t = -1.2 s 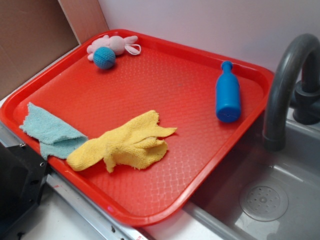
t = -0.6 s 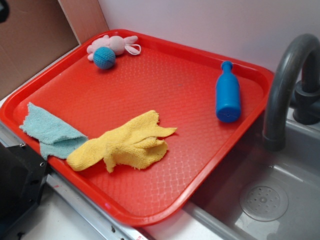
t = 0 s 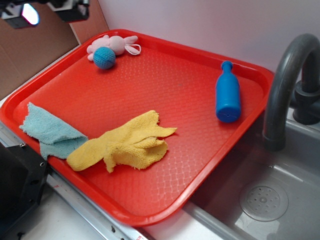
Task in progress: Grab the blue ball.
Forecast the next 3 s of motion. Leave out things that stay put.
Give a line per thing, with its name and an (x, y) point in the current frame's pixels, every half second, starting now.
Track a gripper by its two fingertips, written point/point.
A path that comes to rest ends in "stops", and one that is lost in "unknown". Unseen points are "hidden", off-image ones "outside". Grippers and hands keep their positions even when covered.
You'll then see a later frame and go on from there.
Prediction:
blue crocheted ball: (104, 58) (104, 58) (104, 58) (105, 58) (109, 56) (102, 59) (93, 57)
robot's right gripper: (36, 25)/(75, 18) (66, 32)/(103, 25) (76, 45)/(110, 39) (83, 59)/(115, 56) (91, 62)/(121, 60) (92, 66)/(113, 65) (84, 46)/(100, 44)

